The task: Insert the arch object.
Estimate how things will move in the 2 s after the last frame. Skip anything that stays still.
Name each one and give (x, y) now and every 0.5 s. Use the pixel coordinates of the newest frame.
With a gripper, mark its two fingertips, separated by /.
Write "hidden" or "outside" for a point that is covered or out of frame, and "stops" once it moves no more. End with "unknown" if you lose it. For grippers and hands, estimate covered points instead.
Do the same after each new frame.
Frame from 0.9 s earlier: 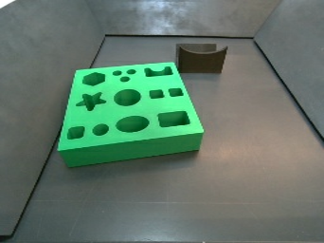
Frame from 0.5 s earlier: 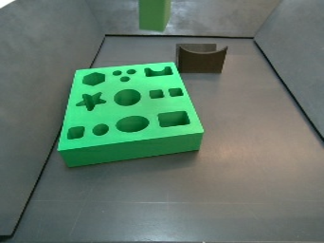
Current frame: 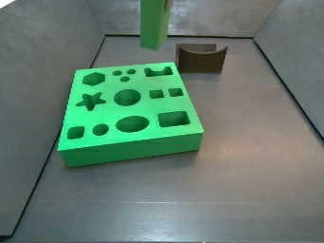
green arch block: (154, 21) (154, 25) (155, 35) (157, 49) (163, 49)
robot gripper: (168, 10)/(147, 7) (166, 21)/(148, 17) (163, 33)/(152, 27) (162, 49)/(156, 41) (165, 49)/(161, 41)

